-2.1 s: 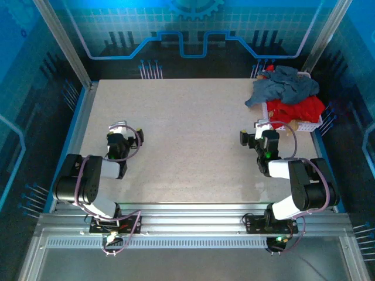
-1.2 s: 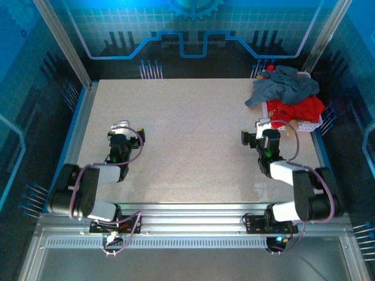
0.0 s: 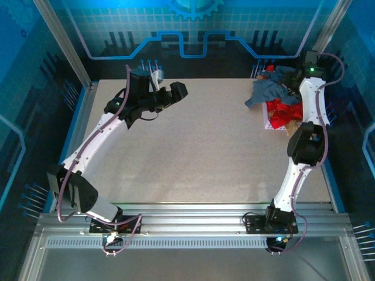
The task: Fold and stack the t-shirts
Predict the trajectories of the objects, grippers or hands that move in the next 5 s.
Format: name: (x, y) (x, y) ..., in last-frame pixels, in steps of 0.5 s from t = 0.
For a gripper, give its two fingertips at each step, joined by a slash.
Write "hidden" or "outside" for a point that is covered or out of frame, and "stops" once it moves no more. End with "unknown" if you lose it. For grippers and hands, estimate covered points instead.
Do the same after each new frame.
blue t-shirt: (283, 87) (282, 87) (256, 73) (206, 96) (183, 134) (180, 136) (180, 136) (179, 132) (177, 126) (179, 129) (182, 135)
robot's left gripper: (171, 100)/(186, 91) (174, 101)/(186, 93) (168, 107)/(181, 99) (132, 112)/(146, 101) (131, 138)/(145, 128) (141, 160)/(153, 150) (146, 160)/(156, 149) (153, 137)/(153, 137) (148, 105)/(149, 105) (161, 92)/(161, 92) (194, 156)/(194, 156)
robot's right gripper: (282, 85)/(296, 95) (286, 93)/(286, 93) (268, 35)/(268, 35) (184, 86)/(185, 86) (173, 143)/(178, 142) (210, 136)/(221, 137) (215, 124)/(226, 127) (226, 125)/(226, 125) (232, 107)/(232, 107) (234, 115)/(234, 115) (236, 130)/(236, 130)

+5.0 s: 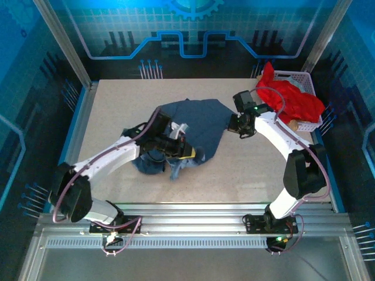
blue t-shirt: (182, 135) (180, 138) (189, 141) (189, 140) (189, 138) (188, 135) (191, 129) (197, 114) (194, 106) (161, 125) (161, 125)
robot's left gripper: (194, 155)/(194, 155) (207, 178)/(207, 178) (221, 162)/(222, 162) (164, 161)/(174, 156) (148, 175)/(150, 173) (147, 167)/(148, 167) (170, 158)/(170, 158) (209, 116)/(209, 116) (141, 100)/(141, 99) (125, 140)/(130, 126) (141, 172)/(151, 163)
robot's right gripper: (236, 129)/(236, 129) (233, 139)/(237, 140) (229, 142)/(242, 146) (221, 156)/(235, 159) (221, 164)/(222, 164) (230, 153)/(230, 153) (238, 118)/(238, 118) (279, 37)/(280, 38) (192, 60)/(198, 64) (201, 104)/(211, 111) (194, 154)/(204, 159)

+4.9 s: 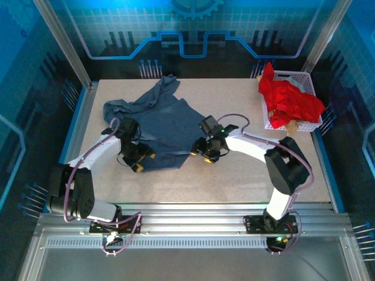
blue t-shirt: (161, 125) (161, 125) (162, 124) (165, 124) (170, 124) (175, 124) stops
robot's left gripper: (142, 167)/(152, 158) (140, 174)/(150, 166) (150, 162)/(150, 162) (162, 159)/(162, 159) (168, 145)/(176, 138) (163, 155)/(173, 148) (179, 154)/(179, 154) (169, 140)/(169, 140) (166, 133)/(166, 133) (166, 134)/(167, 134) (162, 131)/(166, 126)
robot's right gripper: (194, 153)/(205, 159) (198, 149)/(198, 149) (205, 132)/(205, 132) (221, 119)/(221, 119) (213, 108)/(223, 112) (201, 152)/(209, 157) (202, 146)/(209, 152) (197, 144)/(205, 149) (181, 144)/(189, 148) (170, 144)/(176, 148) (171, 145)/(173, 146)

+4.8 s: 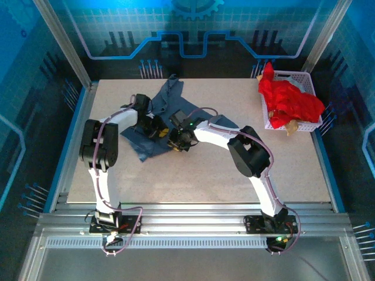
blue t-shirt: (173, 123) (173, 123) (173, 123) (173, 123) (173, 123) (175, 125) (179, 131) (186, 132) (185, 136) (183, 140) (182, 138)
robot's left gripper: (166, 133)/(167, 132) (156, 134)/(162, 128) (153, 142)/(159, 137) (151, 147)/(157, 141) (137, 148)/(146, 138) (135, 151)/(141, 146) (130, 154)/(139, 147) (150, 152)/(155, 148) (138, 145)/(138, 145) (117, 165)/(122, 161) (148, 149)/(155, 146)
robot's right gripper: (170, 145)/(174, 147) (174, 143)/(178, 146) (176, 141)/(181, 144) (178, 138)/(180, 140) (186, 139)/(186, 139) (204, 147)/(204, 147) (228, 160)/(228, 160) (238, 164)/(238, 164) (241, 163)/(241, 163) (243, 164)/(246, 166) (220, 145)/(226, 147)

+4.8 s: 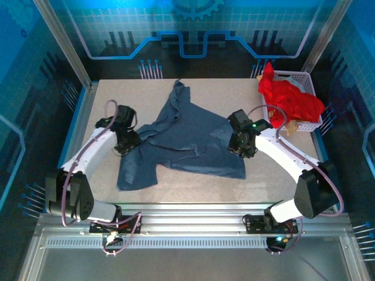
blue t-shirt: (181, 142) (183, 132) (184, 124) (184, 124) (185, 123) (186, 122) (186, 121) (189, 97) (166, 104) (163, 122) (176, 59)
robot's left gripper: (128, 150)/(136, 145) (161, 147)/(166, 143) (157, 129)/(166, 121) (137, 176)/(148, 168) (142, 172)/(142, 172) (139, 160)/(139, 160) (141, 149)/(141, 149) (123, 85)/(123, 85) (76, 39)/(76, 39) (113, 27)/(113, 27) outside
robot's right gripper: (233, 150)/(242, 153) (211, 145)/(217, 148) (212, 119)/(220, 122) (218, 127)/(230, 132) (231, 139)/(243, 145) (241, 141)/(252, 146) (245, 139)/(245, 139) (250, 80)/(250, 80) (269, 73)/(269, 73) (239, 59)/(239, 59) (269, 26)/(269, 26)

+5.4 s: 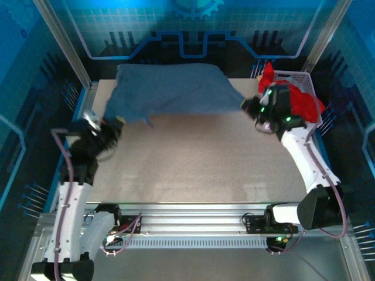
blue t-shirt: (174, 92) (171, 135) (173, 134) (174, 134) (179, 142) (179, 141) (178, 136) (178, 131) (178, 128) stops
robot's left gripper: (123, 121)/(123, 120) (147, 179)/(147, 179) (152, 176)/(152, 176) (143, 182)/(143, 182) (134, 196)/(134, 196) (133, 195)/(133, 195) (133, 154)/(133, 153) (139, 131)/(139, 131) (138, 124)/(138, 124) (136, 123)/(136, 123) (135, 124)/(135, 124)
robot's right gripper: (243, 105)/(243, 105) (240, 153)/(240, 153) (251, 155)/(251, 155) (253, 159)/(253, 159) (254, 175)/(255, 175) (254, 176)/(255, 176) (252, 162)/(253, 162) (250, 152)/(250, 152) (249, 147)/(249, 148) (248, 143)/(248, 143) (247, 141)/(248, 141)

